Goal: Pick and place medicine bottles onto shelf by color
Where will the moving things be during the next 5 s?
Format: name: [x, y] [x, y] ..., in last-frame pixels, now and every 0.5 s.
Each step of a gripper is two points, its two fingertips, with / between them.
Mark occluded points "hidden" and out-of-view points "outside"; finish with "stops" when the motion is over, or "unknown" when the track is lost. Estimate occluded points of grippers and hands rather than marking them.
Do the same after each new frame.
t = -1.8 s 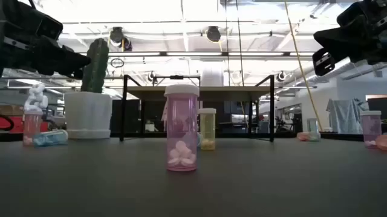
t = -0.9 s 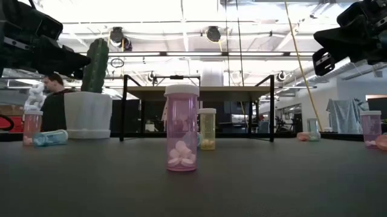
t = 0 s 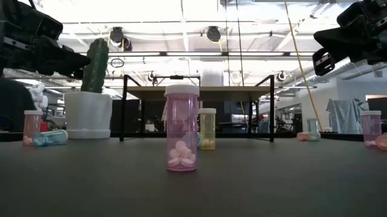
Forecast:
left gripper: [91, 61]/[90, 59] [91, 61]/[90, 59] [94, 63]/[93, 61] [98, 66]/[98, 64] [100, 61]/[100, 58] [103, 52]/[102, 50] [106, 56]/[105, 53] [107, 62]/[107, 59] [105, 44]/[105, 40] [100, 44]/[101, 40] [76, 76]/[77, 73]
right gripper: [314, 37]/[314, 34] [314, 37]/[314, 34] [314, 37]/[314, 34] [314, 37]/[314, 34] [314, 37]/[314, 34] [314, 37]/[314, 34] [313, 31]/[313, 28] [315, 12]/[315, 10] [305, 18]/[306, 16] [279, 15]/[279, 11] [246, 22]/[244, 8]

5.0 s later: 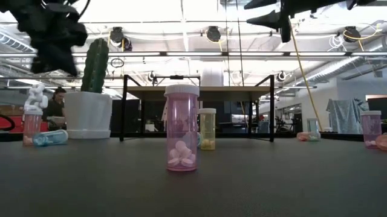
orange pill bottle: [32, 128] [32, 128] [33, 125] [34, 121] [34, 118] [96, 70] [140, 60] [154, 71] [154, 76] [154, 81] [154, 82]
left gripper: [76, 76]/[77, 73] [47, 117]/[56, 113] [43, 114]/[50, 110] [38, 110]/[45, 107] [34, 107]/[40, 104] [91, 61]/[98, 59] [136, 53]/[144, 52] [151, 65]/[158, 65] [151, 72]/[159, 71] [151, 79]/[160, 78] [144, 48]/[153, 44]
right gripper: [246, 22]/[244, 8] [243, 39]/[239, 25] [243, 38]/[239, 24] [244, 37]/[240, 23] [244, 36]/[241, 22] [253, 21]/[251, 6] [258, 20]/[256, 5] [258, 25]/[256, 12] [259, 27]/[256, 15] stops

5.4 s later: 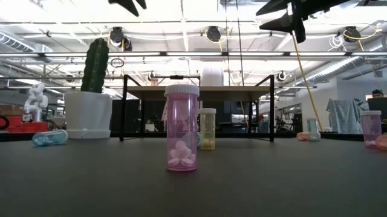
blue pill bottle: [51, 138] [51, 138] [51, 138] [50, 138] [49, 138] [48, 138] [55, 135] [94, 99] [152, 44] [181, 6] [184, 1]
left gripper: [138, 16]/[146, 8] [80, 50]/[96, 46] [48, 110]/[70, 109] [43, 136]/[66, 135] [29, 145]/[50, 144] [31, 145]/[47, 146] [40, 141]/[55, 142] [87, 108]/[96, 103] [155, 55]/[157, 42] [187, 15]/[187, 4] [190, 6]/[190, 0]
right gripper: [259, 27]/[256, 14] [258, 26]/[255, 13] [258, 26]/[255, 13] [258, 27]/[255, 13] [259, 28]/[255, 14] [259, 28]/[256, 14] [260, 35]/[257, 20] [257, 26]/[256, 16] [253, 4]/[254, 3] outside outside

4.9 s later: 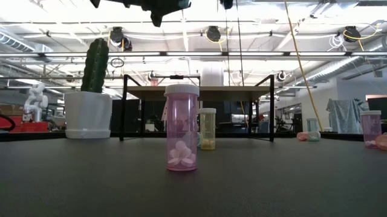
blue pill bottle: [184, 1] [184, 3] [183, 7] [183, 8] [183, 9] [182, 19] [182, 40] [181, 66] [181, 81] [180, 83] [180, 85]
left gripper: [190, 5]/[190, 0] [189, 11]/[189, 2] [187, 17]/[187, 9] [187, 18]/[187, 10] [187, 19]/[187, 11] [170, 23]/[172, 10] [151, 30]/[154, 17] [137, 38]/[141, 28] [129, 44]/[133, 36] [130, 46]/[134, 38] [131, 48]/[135, 40]
right gripper: outside [189, 0]/[190, 0] [184, 3]/[185, 0] [183, 4]/[184, 0] [183, 4]/[184, 0] [184, 14]/[182, 9] [184, 37]/[179, 32] [183, 62]/[177, 60] [182, 78]/[176, 76] [183, 80]/[175, 78] [183, 82]/[174, 79]

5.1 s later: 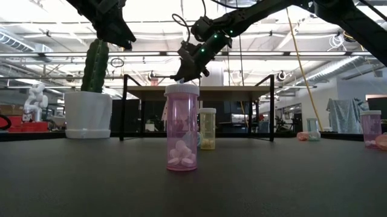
left gripper: [131, 48]/[135, 40] [127, 49]/[135, 37] [94, 61]/[105, 46] [44, 65]/[57, 51] [44, 77]/[64, 48] [118, 71]/[132, 45] [154, 1]/[151, 0] outside outside [104, 60]/[96, 31] [128, 57]/[121, 25]
right gripper: [183, 82]/[174, 79] [188, 53]/[181, 49] [203, 19]/[198, 9] [224, 19]/[222, 2] [233, 8]/[235, 0] [237, 1]/[240, 0] [252, 1]/[255, 0] outside outside [351, 47]/[341, 37] [353, 49]/[341, 41]

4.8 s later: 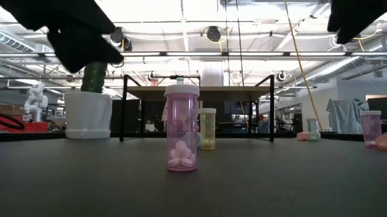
pink pill bottle: [371, 130] [371, 130] [371, 130] [371, 130] [371, 130] [371, 130] [371, 130] [371, 130] [363, 120] [321, 72] [274, 29]
left gripper: [123, 59]/[115, 29] [135, 53]/[131, 19] [139, 52]/[136, 19] [143, 51]/[141, 19] [141, 46]/[138, 13] [144, 51]/[141, 20] [138, 47]/[134, 12] [137, 45]/[132, 10] [141, 42]/[134, 7] [161, 36]/[155, 2] [187, 18]/[181, 0]
right gripper: [339, 43]/[329, 31] [373, 57]/[359, 56] [377, 77]/[363, 77] [380, 98]/[368, 97] [381, 110]/[366, 109] [365, 122]/[383, 118] [359, 121]/[383, 118] [361, 120]/[382, 118] [357, 110]/[371, 108] [327, 62]/[323, 59] [287, 24]/[273, 12]

